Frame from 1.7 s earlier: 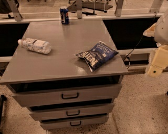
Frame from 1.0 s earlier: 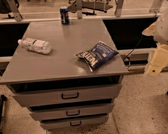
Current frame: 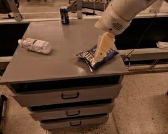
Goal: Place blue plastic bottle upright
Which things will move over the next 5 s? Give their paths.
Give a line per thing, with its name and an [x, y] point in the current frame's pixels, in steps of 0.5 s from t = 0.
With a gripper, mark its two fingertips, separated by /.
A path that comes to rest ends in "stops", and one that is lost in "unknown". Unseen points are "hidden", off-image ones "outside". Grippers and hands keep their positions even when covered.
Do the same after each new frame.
robot gripper: [97, 60]/[96, 26] [89, 58]/[89, 24] [81, 55]/[82, 23] [56, 50]/[60, 21] [41, 47]/[47, 22] [30, 46]/[38, 25] [20, 45]/[29, 27] [17, 48]/[28, 31] [20, 51]/[29, 34] [25, 53]/[30, 37] [26, 51]/[30, 37]

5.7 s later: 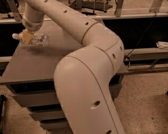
clear plastic water bottle: [32, 39] [29, 29] [36, 21] [48, 19] [51, 18] [69, 14] [79, 13] [86, 14] [93, 15] [94, 17] [95, 19]
robot gripper: [25, 44]/[28, 34] [23, 32]/[27, 24] [30, 24]/[34, 15] [42, 22]/[46, 12] [46, 21]/[50, 11] [63, 18]/[67, 8] [74, 17]/[78, 7] [82, 18]/[87, 8] [89, 18]/[95, 9] [90, 20]/[96, 12] [91, 21]/[98, 14]

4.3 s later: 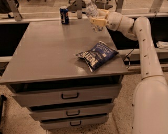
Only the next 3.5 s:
clear plastic water bottle: [93, 16] [95, 18] [96, 20] [97, 22] [98, 23] stops
robot gripper: [90, 19]/[96, 11] [91, 21]/[97, 13] [92, 22]/[99, 16] [94, 24]/[101, 18] [94, 25]/[102, 20] [94, 30]/[106, 21] [97, 30]/[112, 15] [100, 27]/[115, 10]

